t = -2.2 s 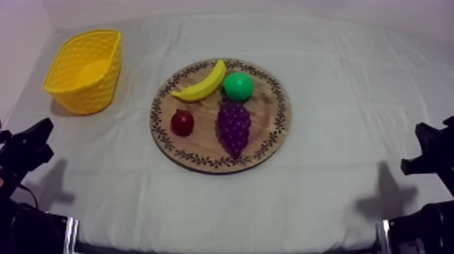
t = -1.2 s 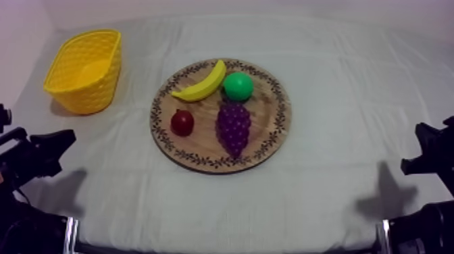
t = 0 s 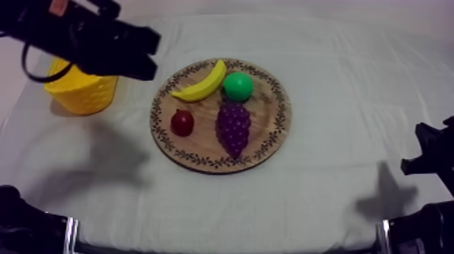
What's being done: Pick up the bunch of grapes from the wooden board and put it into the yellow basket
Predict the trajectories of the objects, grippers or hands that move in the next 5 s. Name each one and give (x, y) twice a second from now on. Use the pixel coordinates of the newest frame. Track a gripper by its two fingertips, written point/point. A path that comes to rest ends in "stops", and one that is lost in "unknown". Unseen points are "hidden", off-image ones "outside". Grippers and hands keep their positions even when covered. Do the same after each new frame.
purple grape bunch: (233, 128) (233, 128) (233, 128) (233, 128) (233, 128) (233, 128) (234, 128) (234, 128) (233, 123) (210, 87) (173, 48)
robot's left gripper: (147, 76)/(147, 76) (211, 93)/(211, 93) (237, 99)/(248, 103) (219, 104)/(260, 117) (210, 103)/(262, 120) (206, 109)/(255, 122) (205, 116)/(252, 129) (212, 118)/(247, 128) (213, 115)/(246, 125) (202, 78)/(239, 85) (163, 42)/(199, 46)

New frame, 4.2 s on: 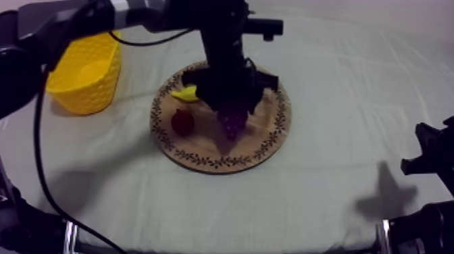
purple grape bunch: (232, 111) (195, 71) (151, 37) (92, 28) (66, 39) (74, 58) (87, 68) (91, 73) stops
robot's left gripper: (211, 104)/(246, 113) (190, 58)/(229, 64) (135, 35)/(169, 36) (73, 30)/(103, 26) (55, 41)/(82, 36) (63, 62)/(90, 58) (66, 71)/(99, 66) (62, 64)/(96, 59) (54, 51)/(73, 47) (40, 63)/(44, 62) (45, 96)/(45, 96)

